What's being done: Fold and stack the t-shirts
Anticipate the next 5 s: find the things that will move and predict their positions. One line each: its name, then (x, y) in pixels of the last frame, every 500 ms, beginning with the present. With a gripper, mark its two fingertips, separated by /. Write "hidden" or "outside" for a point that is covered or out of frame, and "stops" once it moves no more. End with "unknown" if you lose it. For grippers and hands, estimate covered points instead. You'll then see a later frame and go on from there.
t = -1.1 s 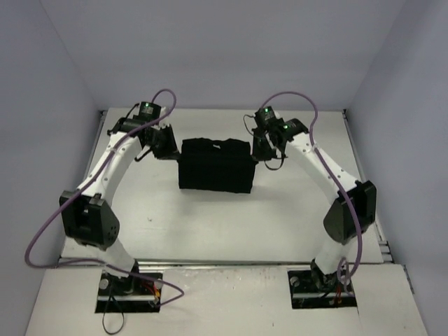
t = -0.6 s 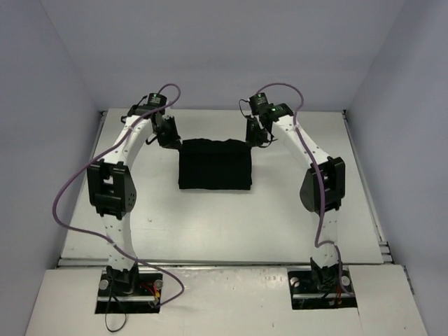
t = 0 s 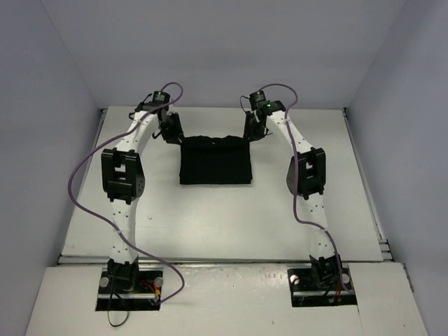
robot's left gripper: (181, 144)/(185, 143) (179, 130)/(189, 127) (193, 143)/(200, 140) (188, 140)/(195, 136) (194, 117)/(200, 115) (200, 143)/(205, 140) (195, 146)/(202, 142) (199, 164)/(204, 161) (196, 179)/(200, 176) (155, 130)/(170, 127) (96, 157)/(125, 153)
robot's right gripper: (245, 141)/(249, 142) (243, 126)/(253, 128) (226, 141)/(233, 143) (236, 134)/(241, 137) (234, 124)/(240, 127) (230, 166)/(235, 168) (234, 163)/(239, 165) (235, 161)/(240, 164) (238, 172)/(243, 173) (265, 126)/(281, 126) (326, 141)/(362, 146)

